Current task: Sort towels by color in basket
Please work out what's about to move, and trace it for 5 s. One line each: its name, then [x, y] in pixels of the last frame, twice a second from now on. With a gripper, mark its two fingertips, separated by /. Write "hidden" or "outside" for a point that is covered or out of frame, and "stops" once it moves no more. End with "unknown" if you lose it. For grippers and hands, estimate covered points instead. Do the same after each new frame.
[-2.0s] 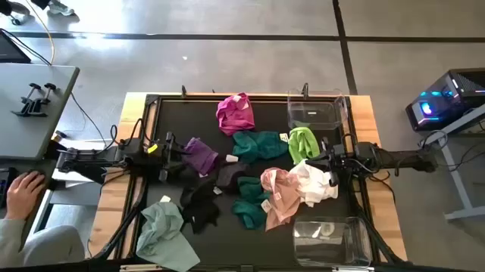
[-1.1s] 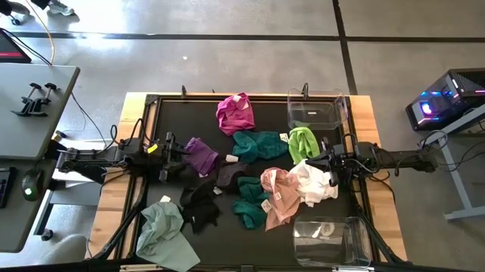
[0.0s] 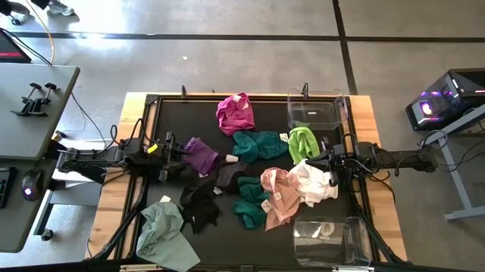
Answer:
magenta towel: [236, 114] [236, 114] [236, 114] [236, 114] [236, 114] [243, 119] [250, 125] [258, 140] [261, 144] [258, 149] [253, 154]
left gripper: [191, 153]/[191, 155] [186, 141]/[186, 148] [205, 123]/[209, 131] [224, 121]/[227, 135] [230, 116]/[233, 132] [236, 124]/[239, 134] [243, 131]/[245, 136] [251, 144]/[252, 147] [253, 149]/[254, 152] [252, 153]/[253, 157] [250, 158]/[251, 163]
right gripper: [305, 162]/[305, 160] [305, 162]/[305, 160] [305, 162]/[305, 160] [305, 162]/[305, 160] [305, 162]/[305, 160] [305, 162]/[305, 160] [305, 162]/[305, 160] [307, 158]/[307, 154] [299, 161]/[300, 151] [287, 163]/[288, 152] [272, 164]/[273, 157]

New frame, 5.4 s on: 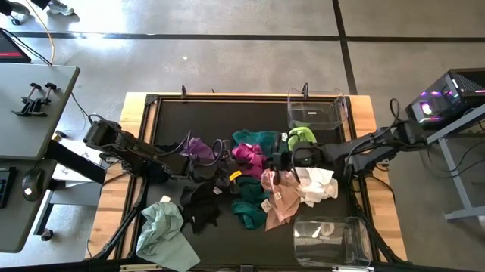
magenta towel: [249, 159] [276, 142] [304, 126] [321, 116] [318, 109] [312, 111] stops
lime green towel: [304, 145] [304, 145] [304, 145] [304, 145] [304, 145] [304, 145] [304, 145] [304, 145] [304, 145] [303, 146] [307, 121]
left gripper: [248, 162]/[249, 168] [246, 163]/[247, 173] [245, 165]/[244, 178] [244, 166]/[242, 181] stops
right gripper: [260, 165]/[260, 160] [282, 148]/[282, 144] [305, 131]/[305, 128] [319, 118]/[319, 115] [316, 113]/[315, 110] [310, 116]/[309, 112] [312, 119]/[309, 112] [309, 131]/[306, 120] [301, 150]/[299, 136] [299, 151]/[298, 145] [305, 130]/[305, 127]

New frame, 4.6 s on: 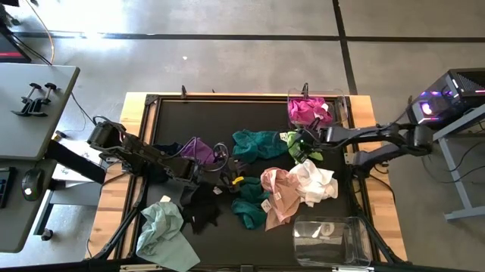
lime green towel: [302, 147] [308, 114] [312, 114] [317, 113] [319, 112] stops
right gripper: [299, 150]/[299, 147] [307, 125]/[307, 122] [312, 123]/[311, 119] [316, 120]/[315, 117] [318, 118]/[314, 114] [311, 116]/[306, 111] [311, 122]/[306, 118] [312, 122]/[307, 117] stops

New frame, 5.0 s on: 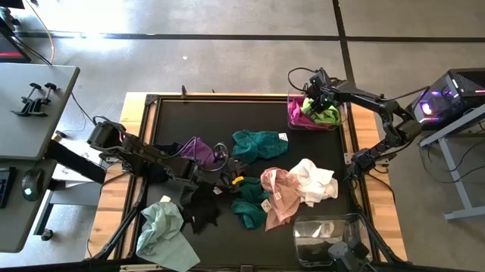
white towel: [314, 182] [314, 182] [314, 182] [314, 182] [314, 182] [314, 182] [314, 183] [309, 170] [308, 138] [308, 124] [308, 110]
right gripper: [313, 119]/[305, 114] [313, 119]/[305, 114] [313, 119]/[305, 113] [316, 113]/[310, 107] [310, 142]/[308, 130] [312, 176]/[310, 162] [310, 187]/[309, 176] [308, 173]/[308, 170] [313, 147]/[313, 143] [311, 134]/[311, 130] [310, 120]/[309, 117]

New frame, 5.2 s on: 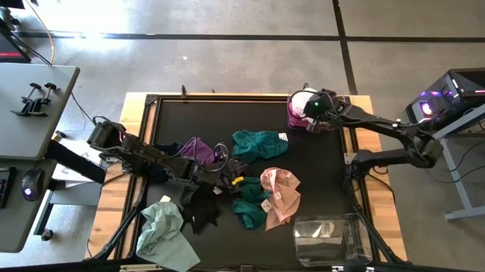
right gripper: [309, 115]/[308, 112] [311, 113]/[308, 109] [311, 115]/[306, 109] [310, 118]/[303, 112] [313, 118]/[308, 109] [311, 123]/[306, 117] [309, 122]/[303, 116] [306, 119]/[300, 112] [305, 116]/[299, 108] stops

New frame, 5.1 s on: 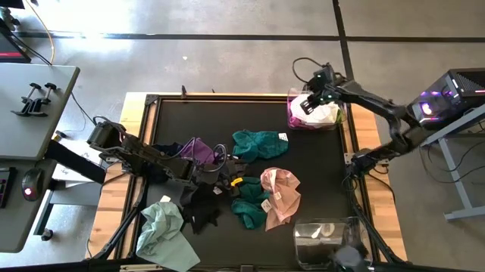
teal towel: [258, 146] [258, 146] [258, 146] [258, 146] [258, 146] [258, 146] [258, 146] [256, 145] [266, 161] [295, 205] [312, 231]
left gripper: [243, 165]/[241, 181] [243, 165]/[241, 181] [243, 165]/[241, 181] [244, 165]/[242, 180] [246, 160]/[244, 175] [247, 154]/[247, 168] [247, 156]/[247, 170] [244, 164]/[243, 178] [236, 175]/[232, 189] [221, 192]/[213, 203] [212, 202]/[202, 212]
right gripper: [308, 114]/[302, 105] [313, 122]/[307, 113] [311, 122]/[305, 113] [298, 139]/[294, 128] [283, 156]/[282, 145] [268, 163]/[269, 153] [258, 157]/[261, 147] [255, 154]/[257, 148] [269, 165]/[271, 162] [303, 201]/[304, 198] [323, 222]/[324, 219]

